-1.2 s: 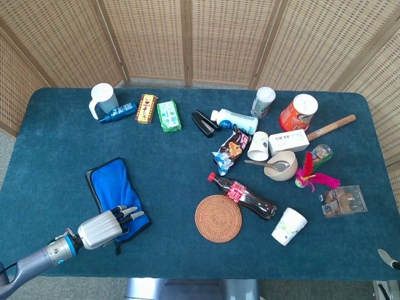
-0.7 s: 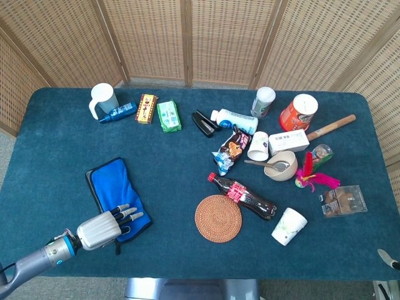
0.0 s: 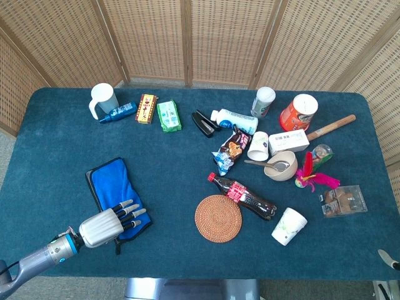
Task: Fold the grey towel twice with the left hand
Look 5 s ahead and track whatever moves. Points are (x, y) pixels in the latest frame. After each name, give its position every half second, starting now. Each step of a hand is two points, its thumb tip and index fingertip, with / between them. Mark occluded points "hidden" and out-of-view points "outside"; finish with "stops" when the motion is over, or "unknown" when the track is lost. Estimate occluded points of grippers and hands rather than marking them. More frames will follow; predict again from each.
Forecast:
left robot hand: (119, 236)/(141, 222) (117, 236)/(139, 223) (119, 235)/(144, 218) (122, 233)/(147, 217) (133, 226)/(159, 210) (141, 219)/(167, 203) (145, 213)/(171, 195) (135, 202)/(159, 182) (118, 196)/(140, 174) (110, 195)/(129, 172) (96, 193)/(111, 164)

